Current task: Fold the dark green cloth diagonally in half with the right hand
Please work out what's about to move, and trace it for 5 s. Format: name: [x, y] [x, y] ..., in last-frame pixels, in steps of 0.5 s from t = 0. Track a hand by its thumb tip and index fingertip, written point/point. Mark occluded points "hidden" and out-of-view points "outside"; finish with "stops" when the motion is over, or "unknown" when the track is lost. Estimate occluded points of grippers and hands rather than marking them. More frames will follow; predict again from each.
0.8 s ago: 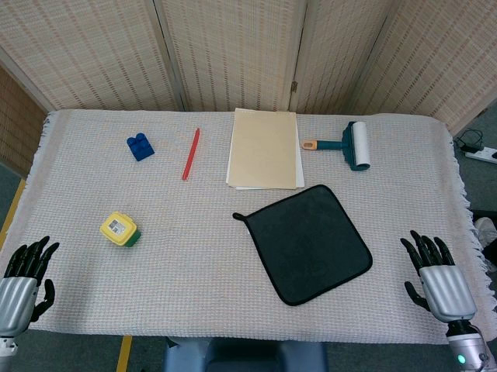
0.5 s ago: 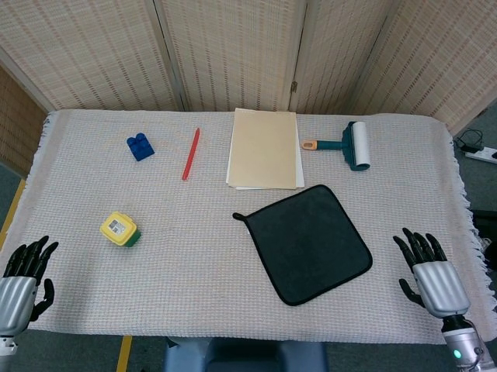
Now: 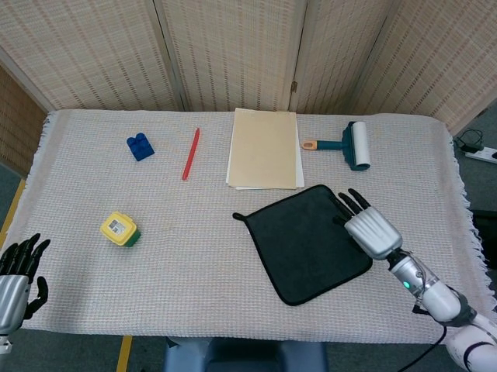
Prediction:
left robot hand: [40, 277]/[50, 240] [33, 274]/[40, 237] [27, 272]/[34, 235] [22, 270]/[28, 233] [19, 270]/[25, 233] [23, 270]/[29, 234] [24, 270]/[31, 234] [27, 270]/[33, 234] [28, 270]/[35, 234] [31, 271]/[38, 235] [37, 273]/[45, 237]
right robot hand: [334, 219]/[329, 198] [273, 201]/[262, 183] [250, 206]/[240, 190] [231, 210]/[220, 196] [226, 212]/[217, 197] [228, 209]/[220, 196] [231, 211]/[223, 200] [234, 210]/[228, 201] [236, 208]/[229, 199] [240, 212]/[231, 202] [264, 230]/[249, 215]

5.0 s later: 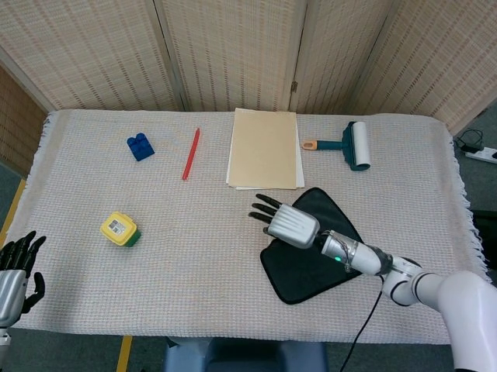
dark green cloth with yellow underside: [313, 247] [319, 250] [324, 250] [328, 250] [330, 249] [333, 249] stops
left robot hand: [37, 273]/[45, 237] [44, 273]/[53, 238] stops
right robot hand: [264, 230]/[249, 215] [314, 240]/[298, 222] [342, 247]/[328, 231] [354, 250]/[341, 235] [359, 251]/[347, 236] [363, 251]/[350, 234] [368, 252]/[351, 229] [371, 252]/[352, 227] [375, 255]/[347, 229] [377, 261]/[349, 231] [392, 267]/[371, 231]

